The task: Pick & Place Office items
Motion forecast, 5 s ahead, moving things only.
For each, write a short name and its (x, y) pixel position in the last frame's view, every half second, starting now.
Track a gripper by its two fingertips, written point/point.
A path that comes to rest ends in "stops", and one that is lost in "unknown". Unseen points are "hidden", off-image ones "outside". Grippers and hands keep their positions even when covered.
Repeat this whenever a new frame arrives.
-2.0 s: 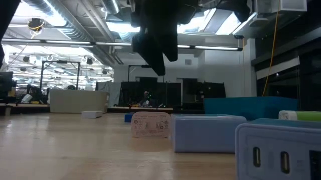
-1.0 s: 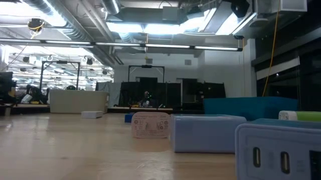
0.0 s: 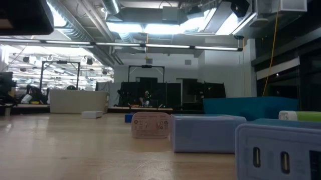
white and pale green charger: hidden hidden hidden hidden hidden hidden hidden (85, 163) (87, 163) (90, 163) (94, 163)
robot's left gripper: outside outside outside outside outside outside outside (63, 179)/outside (75, 170)/(37, 174) outside (157, 120)/(244, 79)

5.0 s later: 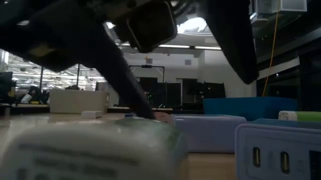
white and pale green charger: (94, 163) (92, 163) (137, 164) (115, 164) (145, 139) (203, 95) (214, 51) (205, 61) (207, 73) (220, 71) (220, 80)
pink charger: (151, 125) (151, 125) (151, 125) hidden (150, 125) (146, 124) (139, 123) stops
lavender multi-port charger: (283, 154) (283, 154) (283, 154) (283, 154) (286, 151) (296, 145) (308, 138) stops
robot's left gripper: (157, 120)/(244, 79) (64, 136)/(192, 93) outside/(274, 152) outside outside (200, 54)/(222, 38) (215, 59)/(225, 51) (205, 66)/(209, 60) (210, 81)/(212, 74) (229, 70)/(230, 64) (228, 83)/(231, 75)

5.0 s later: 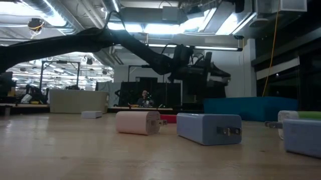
pink charger: (139, 123) (139, 123) (139, 123) (139, 123) (139, 123) (139, 123) (139, 123) (139, 123) (149, 121) (161, 118) (153, 118)
robot's left gripper: (228, 83)/(231, 75) (226, 76)/(228, 60) (195, 5)/outside outside outside outside outside (66, 21)/(67, 3) (58, 39)/(62, 24) (58, 43)/(62, 29) (59, 42)/(63, 28)
robot's right gripper: outside outside outside (196, 19)/(197, 37) (174, 33)/(181, 51) (142, 63)/(156, 76) (141, 64)/(157, 82) (132, 87)/(150, 102) (127, 103)/(147, 116) (128, 119)/(150, 130) (108, 101)/(127, 114)

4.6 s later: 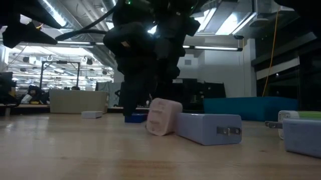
pink charger: (164, 117) (150, 119) (136, 120) (127, 121) (127, 121) (127, 121) (127, 119) (132, 101) (150, 66) (168, 33) (210, 65)
robot's left gripper: (58, 43)/(62, 28) (59, 42)/(63, 28) (60, 42)/(65, 29) (58, 48)/(64, 36) (57, 50)/(63, 37) (56, 51)/(62, 38) (56, 51)/(62, 38) (57, 50)/(63, 37) (61, 46)/(66, 33) stops
robot's right gripper: (128, 120)/(150, 131) (100, 88)/(118, 103) (135, 80)/(128, 85) (131, 84)/(112, 85) (133, 112)/(114, 110) (138, 117)/(119, 115) (133, 126)/(121, 124) (114, 91)/(111, 93) (153, 70)/(153, 74) (163, 34)/(166, 39) (202, 63)/(207, 67)

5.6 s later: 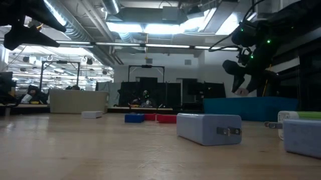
lime green and white charger: (303, 125) (303, 125) (303, 125) (303, 125) (303, 125) (303, 125) (303, 125) (300, 125) (270, 118) (209, 84) (217, 74)
robot's left gripper: (61, 46)/(67, 32) (61, 46)/(67, 32) (63, 48)/(70, 35) (63, 48)/(70, 35) (63, 48)/(70, 36) stops
robot's right gripper: (233, 92)/(243, 94) (224, 88)/(240, 94) (204, 52)/(209, 62) (245, 39)/(249, 57) (314, 75)/(304, 95) outside/(314, 116) outside/(311, 129) (304, 138)/(297, 146) (281, 139)/(281, 143) (191, 78)/(198, 87) (209, 76)/(216, 79)

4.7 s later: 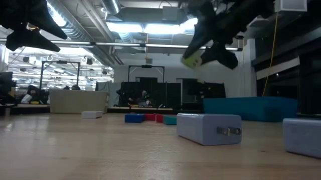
lime green and white charger: (192, 60) (234, 83) (247, 88) hidden hidden hidden hidden hidden hidden hidden hidden
robot's left gripper: (61, 50)/(68, 39) (63, 48)/(69, 37) (63, 49)/(69, 37) (63, 49)/(69, 37) (63, 49)/(69, 37) (60, 52)/(66, 41) (58, 53)/(65, 42) (56, 56)/(62, 45) (52, 56)/(57, 46) (53, 55)/(58, 45) (54, 55)/(59, 44)
robot's right gripper: (184, 61)/(190, 69) (226, 86)/(234, 87) (240, 90)/(248, 90) (237, 92)/(255, 91) (207, 47)/(219, 65) (286, 40)/outside (270, 58)/(301, 80) (286, 79)/(317, 96) (310, 111)/outside (318, 147)/outside (292, 143)/(314, 147)

